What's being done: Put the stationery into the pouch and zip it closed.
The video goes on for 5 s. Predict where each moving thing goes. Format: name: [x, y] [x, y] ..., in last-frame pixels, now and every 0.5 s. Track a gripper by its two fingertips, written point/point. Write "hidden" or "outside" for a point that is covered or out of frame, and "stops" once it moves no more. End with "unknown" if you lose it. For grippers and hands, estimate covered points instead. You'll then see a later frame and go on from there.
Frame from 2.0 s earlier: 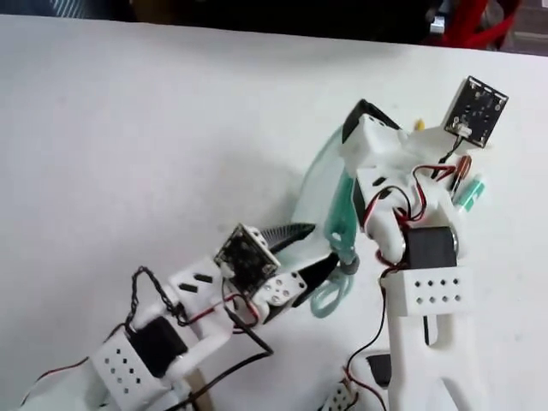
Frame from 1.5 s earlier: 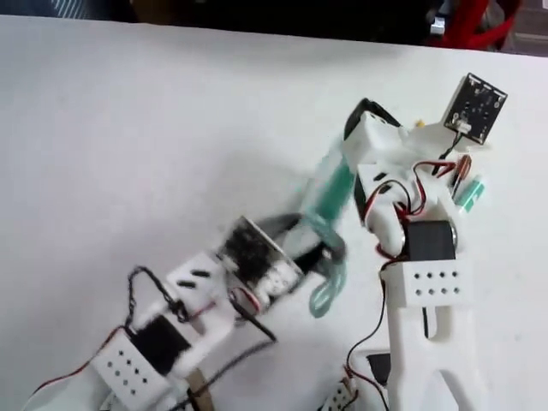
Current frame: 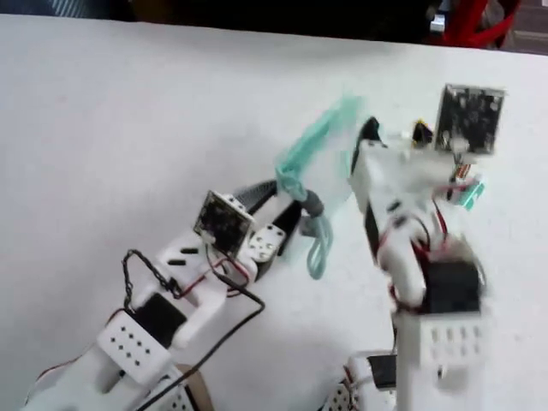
left gripper: [283, 180]/[302, 199] [281, 178]/[301, 198] [280, 177]/[300, 197] [278, 177]/[298, 197] [278, 177]/[298, 196] [282, 178]/[303, 198] [289, 182]/[312, 203] [289, 183]/[314, 204] [289, 183]/[313, 204] [288, 183]/[312, 204] [290, 188]/[312, 209]
right gripper: [372, 117]/[420, 121] [316, 208]/[359, 173] [296, 196]/[336, 163] [281, 200]/[301, 177] [281, 193]/[292, 181] [290, 186]/[299, 179] [302, 183]/[310, 179] [313, 224]/[353, 192] [305, 211]/[331, 188] [299, 201]/[313, 187] [302, 200]/[317, 190]

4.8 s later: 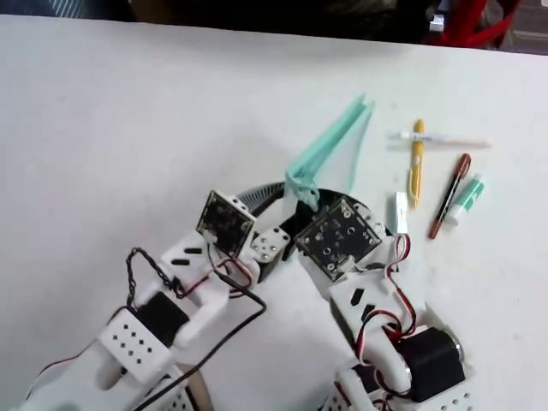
translucent pouch with mint zipper: [323, 178] [328, 183] [334, 189] [341, 192] stops
left gripper: [288, 182]/[312, 204] [293, 195]/[314, 216] [297, 200]/[318, 217] [304, 200]/[325, 215] [308, 204]/[330, 215] [303, 201]/[325, 212] stops
right gripper: [299, 200]/[313, 189] [306, 199]/[323, 192] [310, 199]/[328, 193] [331, 187]/[352, 183] [357, 171]/[380, 167] [373, 156]/[392, 151] [388, 142]/[406, 137] [394, 134]/[412, 128] [406, 122]/[423, 117] stops

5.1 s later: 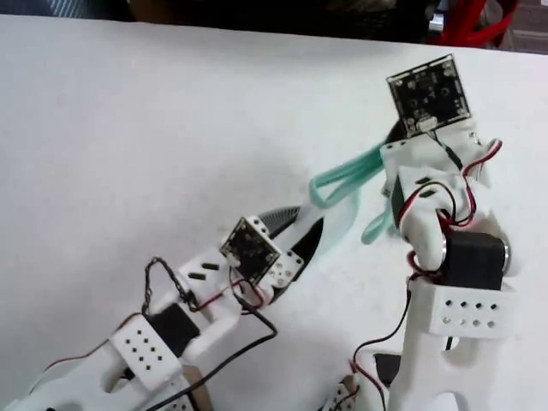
translucent pouch with mint zipper: [341, 192] [334, 199] [330, 201] [325, 209] [334, 224] [298, 195] stops
green and white glue stick: hidden [466, 199] [466, 199] [466, 199] hidden hidden [466, 199] hidden hidden [510, 163] [454, 190]
left gripper: [301, 205]/[324, 217] [297, 207]/[321, 217] [290, 211]/[322, 225] [288, 214]/[319, 226] [301, 230]/[327, 243] [262, 199]/[291, 205] [259, 203]/[288, 210] stops
right gripper: [402, 118]/[420, 114] [368, 134]/[385, 128] [364, 137]/[381, 132] [367, 142]/[393, 133] [384, 155]/[455, 131] [449, 154]/[468, 123] [463, 184]/[496, 182] [460, 193]/[483, 198] [475, 187]/[495, 193] [494, 178]/[513, 183] [452, 209]/[468, 207]

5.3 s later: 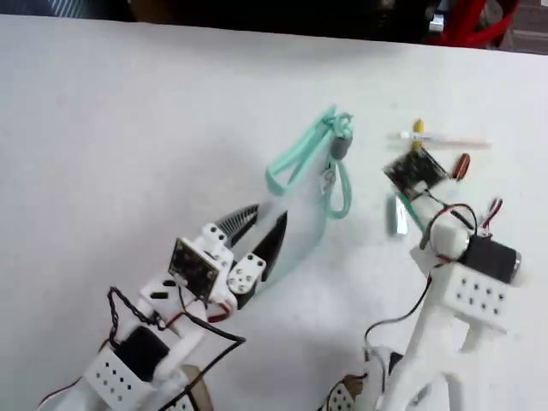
green and white glue stick: [411, 210] hidden hidden hidden hidden [447, 255] [511, 243] hidden hidden hidden hidden
right gripper: [417, 235]/[432, 226] [423, 251]/[439, 244] [429, 268]/[446, 262] [434, 280]/[451, 276] [436, 275]/[453, 273] [442, 265]/[460, 261] [512, 257]/[527, 245] [533, 291]/[543, 276] [509, 283]/[520, 267] [489, 273]/[505, 256] [473, 245]/[495, 232]

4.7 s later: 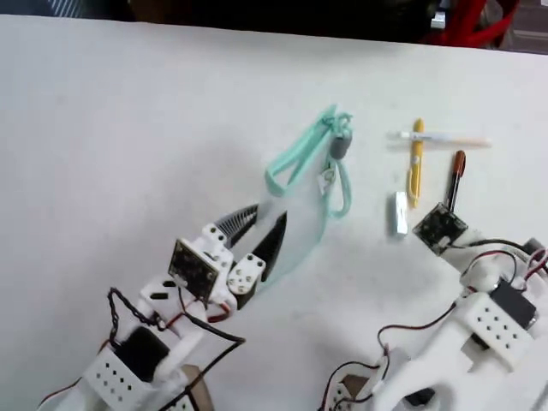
translucent pouch with mint zipper: [295, 195] [295, 195] [295, 195] [296, 196] [296, 197] [302, 206] [303, 209] [301, 210] stops
red and black marker: [452, 196] hidden hidden hidden [455, 190] [477, 183] [426, 160] [355, 134] [285, 108] [284, 142] hidden
left gripper: [259, 204]/[287, 211] [259, 204]/[287, 211] [259, 204]/[287, 211] [259, 205]/[287, 212] [260, 206]/[288, 213] [261, 217]/[294, 230] [260, 222]/[294, 236] [258, 223]/[293, 238] stops
right gripper: [481, 270]/[501, 252] [467, 229]/[490, 219] [453, 188]/[480, 187] [447, 164]/[472, 167] [453, 166]/[467, 168] [476, 151]/[488, 154] [424, 116]/[440, 117] [352, 78]/[373, 76] [280, 39]/[306, 35] [277, 84]/[301, 77] [308, 132]/[352, 114]

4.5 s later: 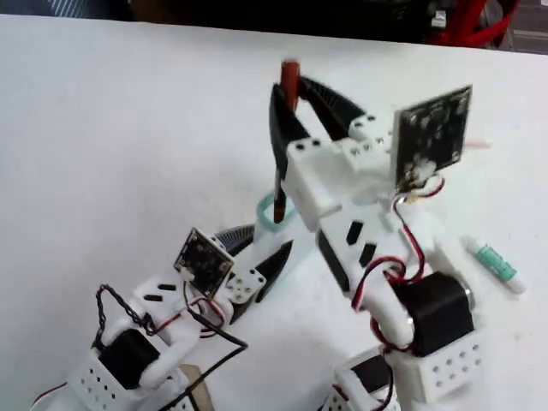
right gripper: [277, 84]/[301, 77] [308, 132]/[352, 114] [339, 179]/[404, 150] [365, 197]/[439, 166] [384, 169]/[449, 152] [402, 141]/[458, 138] [421, 129]/[466, 133] [433, 133]/[470, 139] [448, 142]/[473, 149] [442, 151]/[467, 138] [433, 148]/[458, 144]

